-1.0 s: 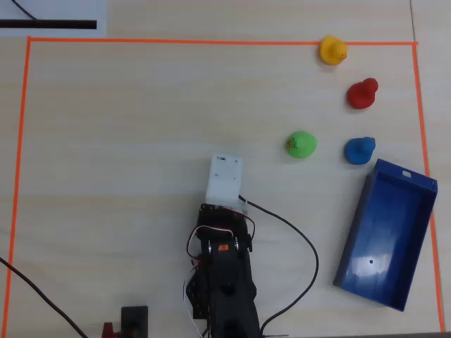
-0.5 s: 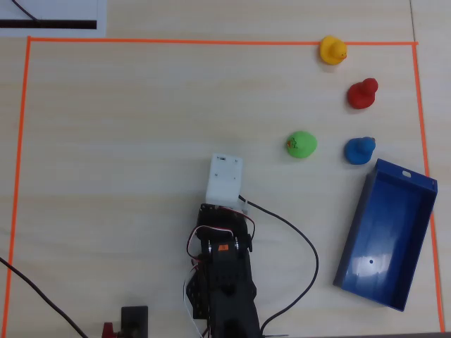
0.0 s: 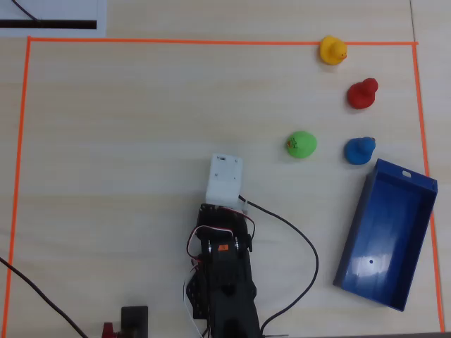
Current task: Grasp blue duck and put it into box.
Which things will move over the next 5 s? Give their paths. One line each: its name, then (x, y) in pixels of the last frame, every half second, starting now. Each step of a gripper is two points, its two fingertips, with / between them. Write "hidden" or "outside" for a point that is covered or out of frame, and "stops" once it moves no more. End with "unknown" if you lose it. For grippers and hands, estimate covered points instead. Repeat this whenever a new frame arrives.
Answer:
gripper: (217, 209)/(217, 209) (217, 209)/(217, 209) (217, 209)/(217, 209) (234, 194)/(225, 190) (352, 160)/(329, 130) (369, 160)/(349, 129) (390, 147)/(372, 114) (385, 153)/(368, 122) (379, 152)/(361, 122) (370, 154)/(352, 126) (372, 153)/(367, 145)

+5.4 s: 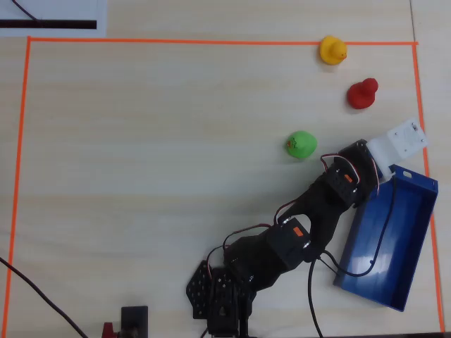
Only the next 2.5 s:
gripper: (370, 154)/(368, 149) (433, 171)/(433, 165) (401, 244)/(399, 238) (404, 247)/(396, 224) (374, 165)/(373, 164) (226, 180)/(226, 180)

